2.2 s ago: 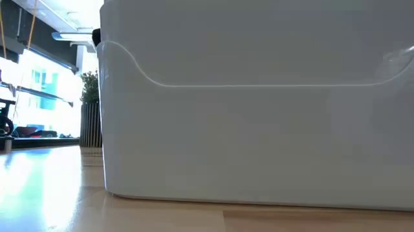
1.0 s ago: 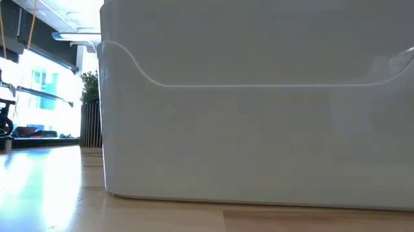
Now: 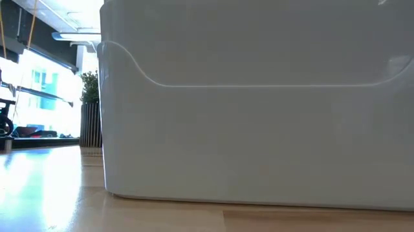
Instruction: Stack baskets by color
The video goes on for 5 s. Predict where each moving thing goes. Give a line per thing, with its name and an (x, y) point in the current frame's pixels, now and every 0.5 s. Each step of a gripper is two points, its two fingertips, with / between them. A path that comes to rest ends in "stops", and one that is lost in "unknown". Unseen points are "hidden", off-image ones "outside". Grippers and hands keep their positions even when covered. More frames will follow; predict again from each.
left gripper: outside outside outside (173, 66)/(165, 66) (173, 68)/(165, 68) (172, 70)/(165, 70) (171, 74)/(164, 74) (171, 76)/(163, 76) stops

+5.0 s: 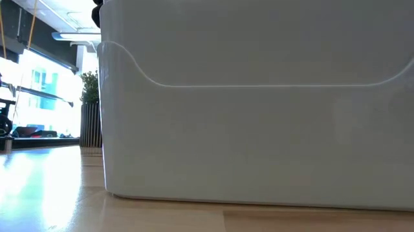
left gripper: (170, 77)/(162, 77) (170, 77)/(162, 77) (170, 77)/(162, 77) (170, 77)/(162, 77) (171, 76)/(161, 77) (174, 72)/(156, 74) (168, 77)/(145, 81) (159, 93)/(133, 98) (159, 103)/(133, 107) stops

